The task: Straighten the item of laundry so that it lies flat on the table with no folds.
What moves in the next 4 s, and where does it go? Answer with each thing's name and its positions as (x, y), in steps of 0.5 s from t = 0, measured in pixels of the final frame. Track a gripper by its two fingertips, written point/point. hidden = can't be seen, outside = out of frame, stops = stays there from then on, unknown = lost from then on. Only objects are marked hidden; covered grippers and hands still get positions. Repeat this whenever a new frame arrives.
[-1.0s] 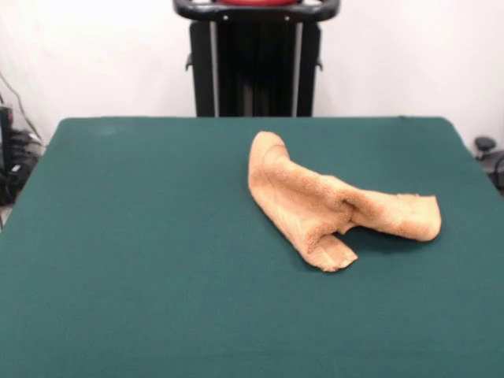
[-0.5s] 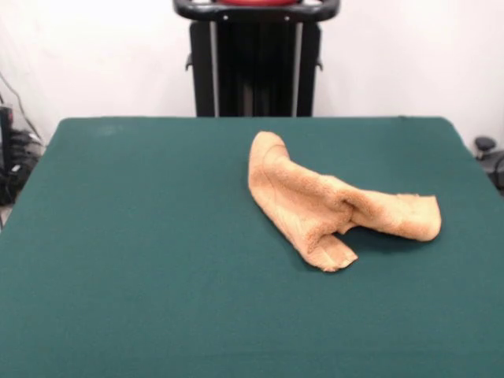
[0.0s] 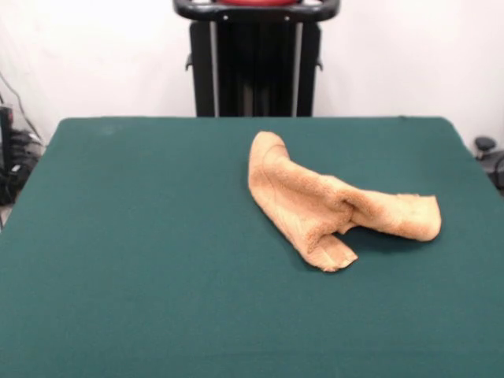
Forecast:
gripper: outside (431, 41)/(431, 41) outside outside outside outside outside (472, 145)/(472, 145) (410, 156)/(410, 156)

